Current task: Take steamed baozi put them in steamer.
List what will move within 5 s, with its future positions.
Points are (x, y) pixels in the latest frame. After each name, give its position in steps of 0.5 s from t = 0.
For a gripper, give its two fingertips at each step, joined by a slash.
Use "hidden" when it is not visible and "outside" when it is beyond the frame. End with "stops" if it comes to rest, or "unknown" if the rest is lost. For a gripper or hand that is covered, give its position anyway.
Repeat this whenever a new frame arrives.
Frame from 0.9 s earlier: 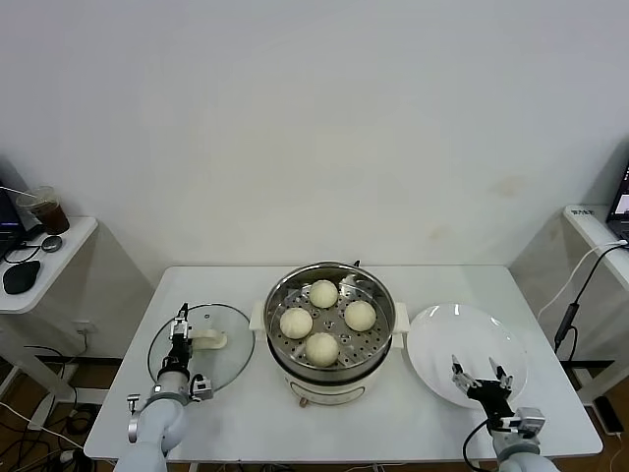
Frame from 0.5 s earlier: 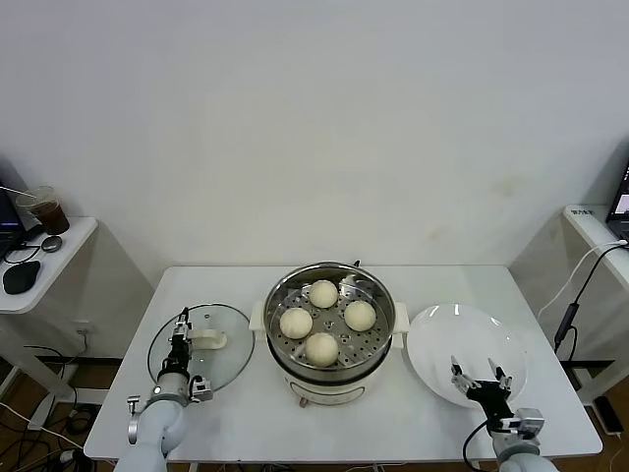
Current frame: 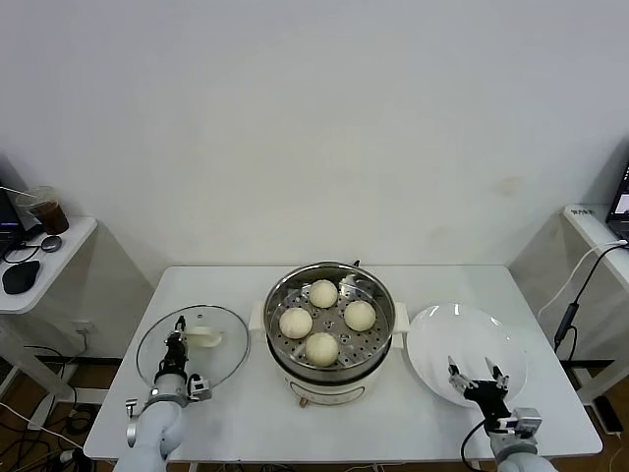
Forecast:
glass lid with white handle: (193, 348) (177, 342) (164, 338) (183, 323) (252, 311) (291, 310) (331, 309) (336, 311) (332, 313) stops
robot's left gripper: (184, 315)/(185, 319) (164, 310)/(165, 313) (141, 304)/(143, 307) (154, 288)/(156, 291) (224, 273)/(226, 277) (291, 265)/(292, 269) (322, 266)/(323, 269) (321, 273)/(321, 276) (317, 275)/(317, 278) stops

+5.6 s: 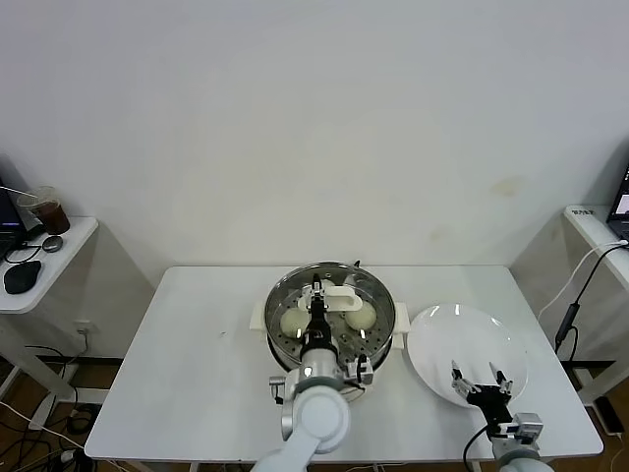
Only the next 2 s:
robot's left gripper: (318, 276)/(318, 284) (317, 273)/(320, 299) (310, 280)/(316, 311) (256, 266)/(275, 295) (197, 293)/(241, 310)
robot's right gripper: (494, 362)/(458, 359) (494, 362)/(458, 359) (491, 362)/(455, 359) (488, 360)/(451, 359) (484, 358)/(445, 360)

